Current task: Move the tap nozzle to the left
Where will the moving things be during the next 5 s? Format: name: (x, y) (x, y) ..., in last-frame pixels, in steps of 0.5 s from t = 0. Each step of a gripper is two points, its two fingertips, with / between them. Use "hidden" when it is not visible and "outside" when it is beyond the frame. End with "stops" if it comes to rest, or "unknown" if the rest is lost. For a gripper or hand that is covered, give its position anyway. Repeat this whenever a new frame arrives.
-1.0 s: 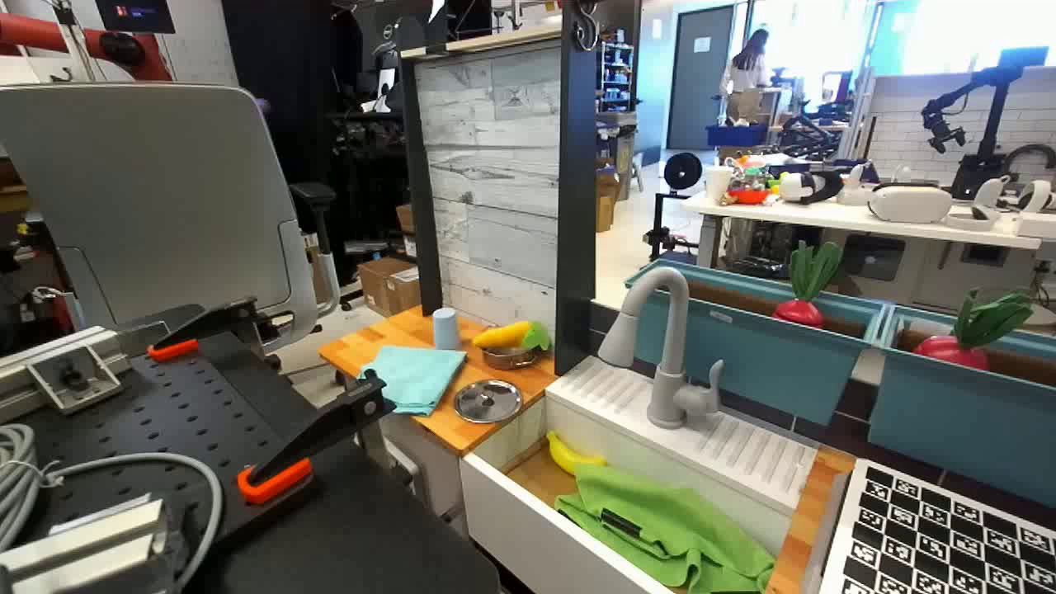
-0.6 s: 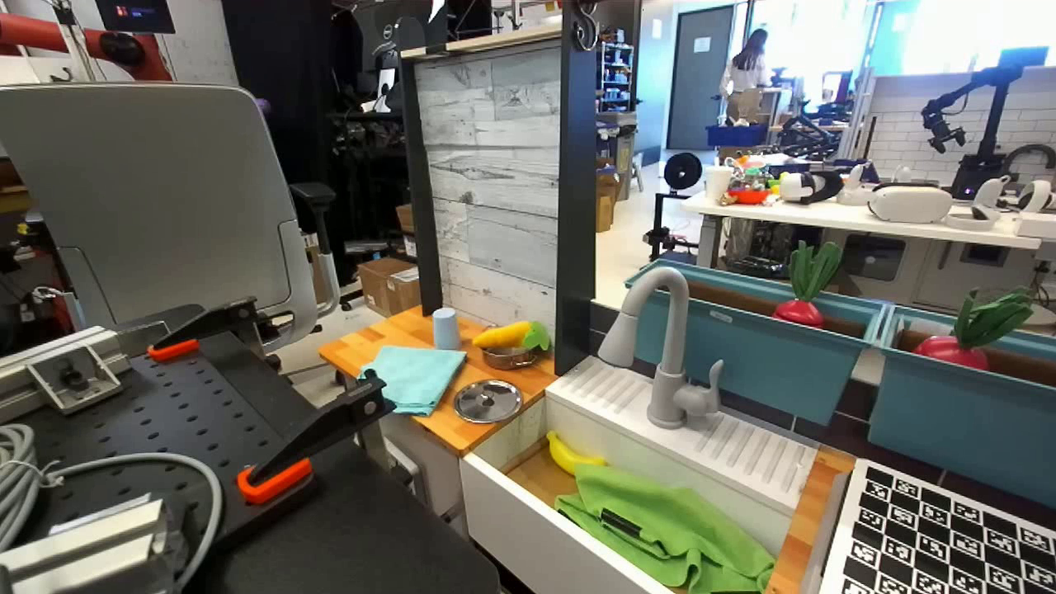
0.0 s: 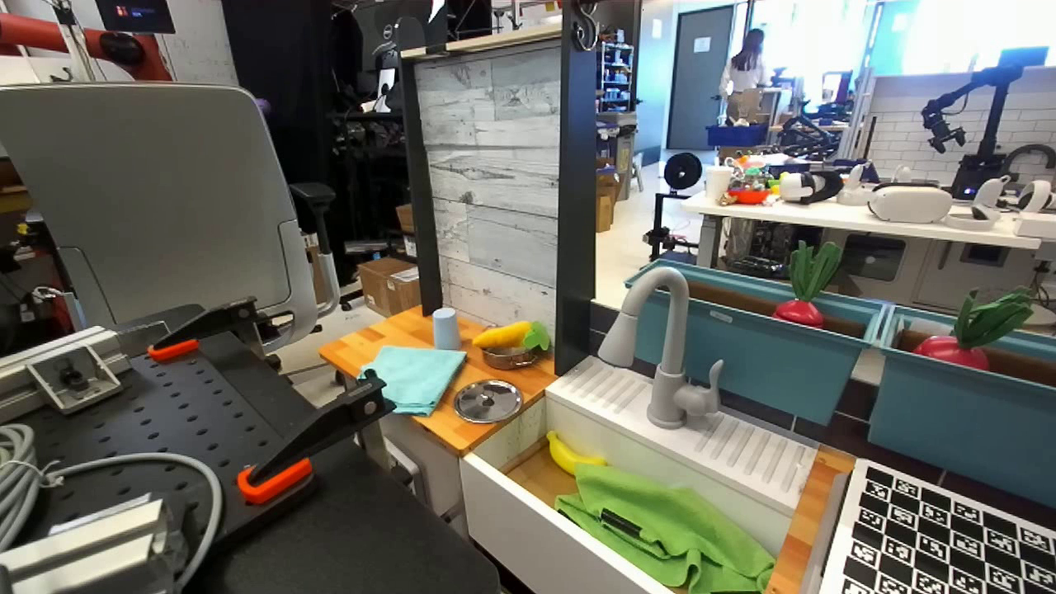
gripper: outside outside outside outside (591, 168)/(526, 160) (611, 277)/(552, 255) (647, 311)/(588, 285) (647, 329)/(608, 310) (620, 320)/(615, 318) (622, 321)/(612, 316) (644, 327)/(610, 309)

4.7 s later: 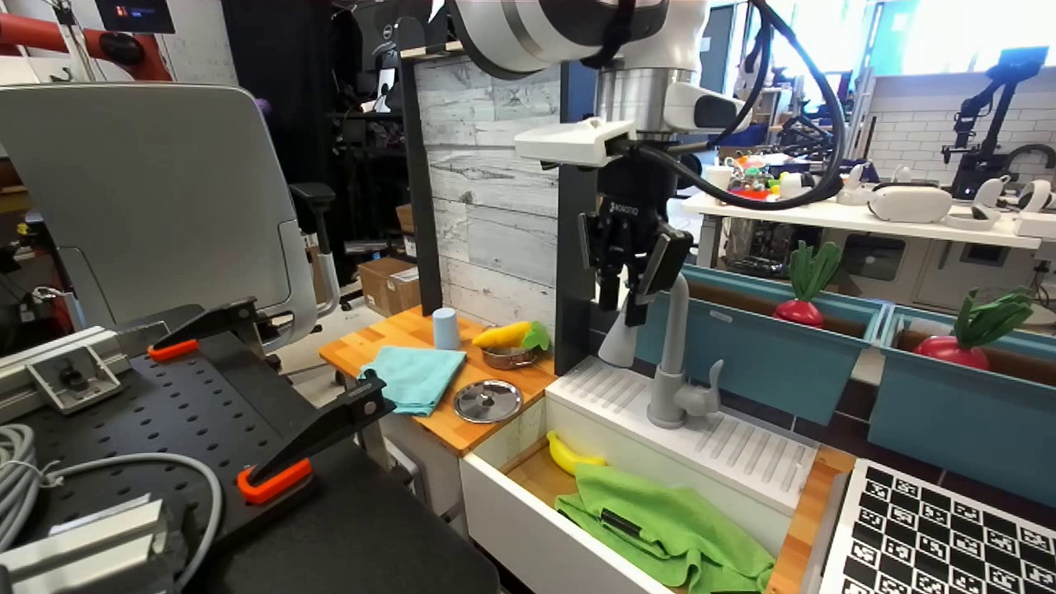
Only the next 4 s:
gripper: (634, 326)/(609, 313) (639, 327)/(619, 316) (631, 324)/(619, 317) (619, 317)/(609, 309) (610, 302)/(590, 278) (609, 299)/(586, 268) (608, 297)/(588, 266) (604, 302)/(577, 269) (621, 292)/(581, 261)

